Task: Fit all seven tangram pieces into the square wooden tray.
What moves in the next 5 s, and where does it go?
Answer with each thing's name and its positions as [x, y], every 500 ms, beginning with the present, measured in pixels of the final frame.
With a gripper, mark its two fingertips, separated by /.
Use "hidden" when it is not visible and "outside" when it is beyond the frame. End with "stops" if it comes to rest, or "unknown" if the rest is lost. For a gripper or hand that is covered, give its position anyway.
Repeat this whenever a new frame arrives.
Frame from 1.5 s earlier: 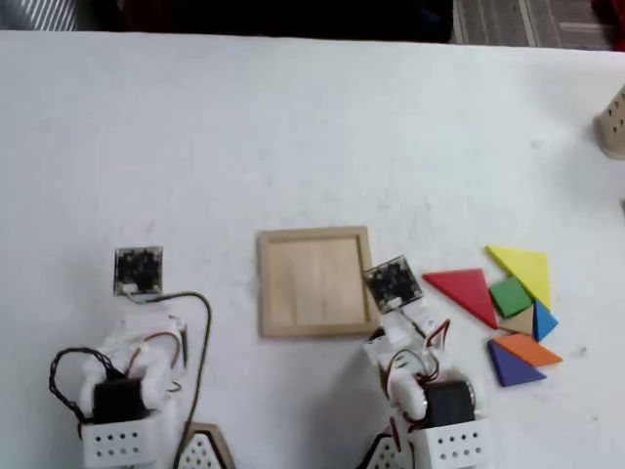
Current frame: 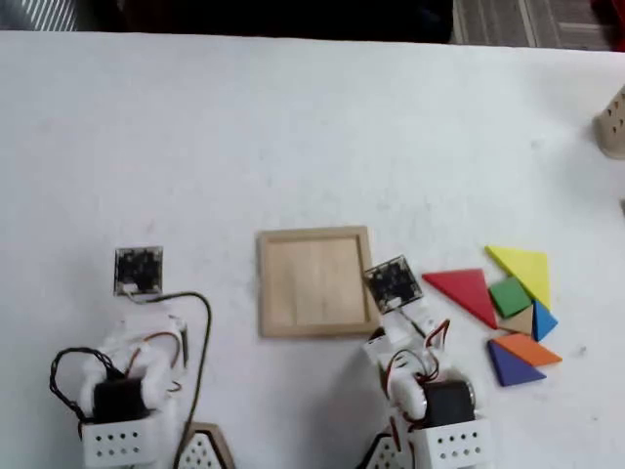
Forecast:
left gripper: [149, 337]/[160, 337] [147, 330]/[161, 330] [144, 323]/[162, 323] [143, 317]/[171, 311] [143, 313]/[193, 293] [149, 304]/[202, 290] [155, 295]/[211, 288] [156, 293]/[214, 284] stops
right gripper: [403, 335]/[394, 340] [415, 333]/[404, 337] [427, 330]/[414, 333] [448, 326]/[433, 328] [482, 320]/[467, 320] [502, 296]/[484, 299] [521, 271]/[501, 278] [529, 268]/[506, 274] [534, 271]/[509, 276] [541, 278]/[514, 284] [542, 279]/[514, 286]

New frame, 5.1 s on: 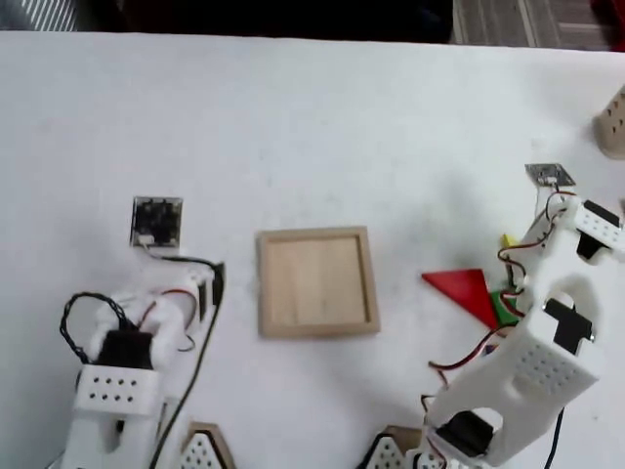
yellow large triangle: [537, 267] [537, 266] [536, 265] [537, 263] [539, 259] [540, 258] [540, 258] [537, 264] [543, 269] [557, 272] [523, 269]
left gripper: [156, 292]/[215, 281] [157, 291]/[216, 279] [159, 291]/[216, 277] [159, 290]/[217, 277] [159, 290]/[217, 277] [159, 290]/[217, 277] [159, 290]/[217, 277] [159, 290]/[217, 277] [159, 290]/[217, 277] [159, 290]/[217, 277] [154, 283]/[210, 266]
right gripper: [542, 279]/[514, 286] [541, 275]/[513, 280] [540, 270]/[512, 273] [539, 266]/[511, 267] [538, 262]/[510, 261] [539, 260]/[510, 258] [539, 260]/[511, 258] [547, 262]/[519, 259] [555, 267]/[528, 262] [561, 274]/[533, 266] [532, 264]/[504, 259]

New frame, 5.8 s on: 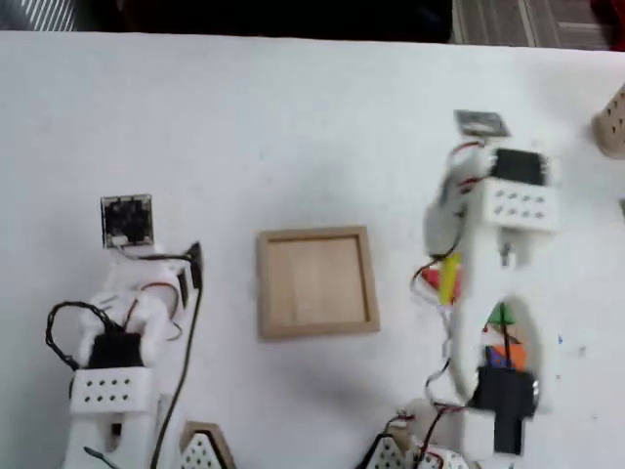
yellow large triangle: [461, 266] [372, 262] [319, 262] [320, 267] [322, 266] [322, 266] [322, 266] [321, 267] [317, 273] [309, 274] [305, 275]
left gripper: [145, 272]/[198, 248] [143, 270]/[196, 246] [143, 270]/[195, 245] [143, 270]/[195, 245] [147, 265]/[200, 241] [184, 235]/[223, 220] [266, 240]/[306, 224] [297, 256]/[328, 253] [300, 265]/[321, 267] [293, 273]/[312, 277] [302, 281]/[320, 285]
right gripper: [478, 248]/[450, 246] [386, 248]/[357, 252] [329, 250]/[299, 260] [335, 246]/[302, 257] [387, 238]/[352, 245] [463, 276]/[430, 273] [478, 288]/[446, 282] stops

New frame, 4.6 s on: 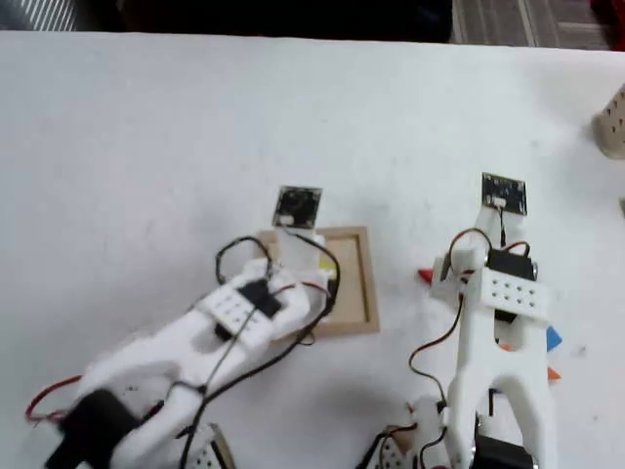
yellow large triangle: [307, 274] [304, 275] [301, 276] hidden [296, 276] [292, 276] [290, 277] [287, 278] hidden [287, 278] [287, 278]
left gripper: [291, 275]/[311, 278] [305, 283]/[322, 287] [298, 277]/[316, 281] [294, 271]/[323, 276] [307, 274]/[325, 280] [294, 274]/[307, 280] [266, 272]/[278, 277] [237, 271]/[250, 274] [274, 267]/[287, 270] [261, 275]/[273, 278] [260, 278]/[272, 281]

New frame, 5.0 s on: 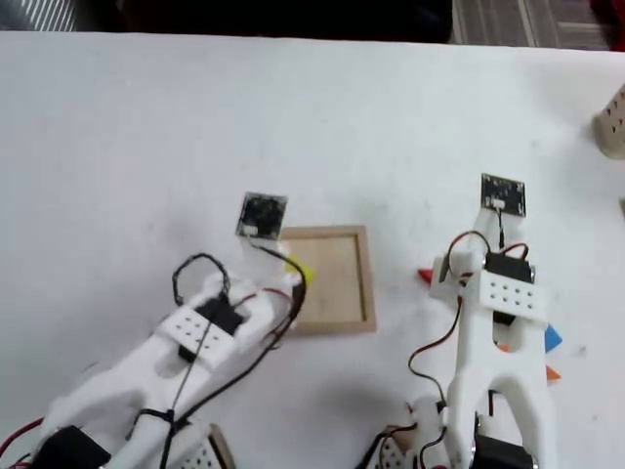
left gripper: [260, 278]/[272, 281] [299, 273]/[311, 278] [298, 273]/[307, 281] [305, 267]/[314, 275] [307, 263]/[316, 272] [302, 264]/[309, 274] [295, 267]/[301, 277] [287, 265]/[294, 274] [257, 245]/[267, 252] [225, 229]/[236, 234] [212, 232]/[223, 237]

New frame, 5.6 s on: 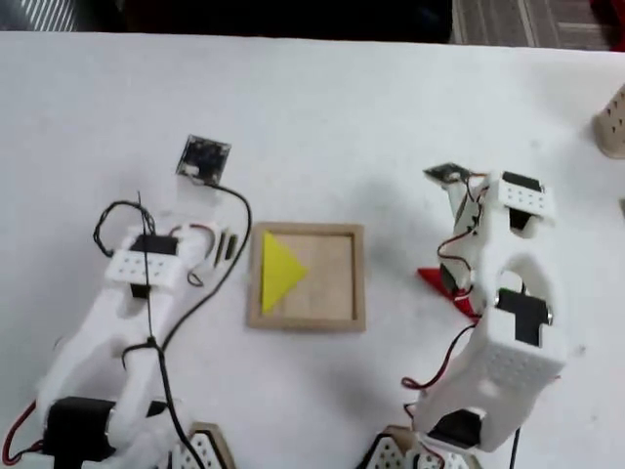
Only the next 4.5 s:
red large triangle: [462, 290] [452, 283] [448, 282] [447, 283] [446, 283] [447, 284] [443, 277] [441, 275] stops
right gripper: [482, 283]/[451, 292] [481, 273]/[453, 280] [528, 273]/[503, 275] [496, 270]/[468, 275] [463, 266]/[433, 275] [462, 275]/[436, 285] [460, 265]/[437, 276] [460, 260]/[437, 271] [459, 257]/[437, 268] [459, 254]/[437, 265]

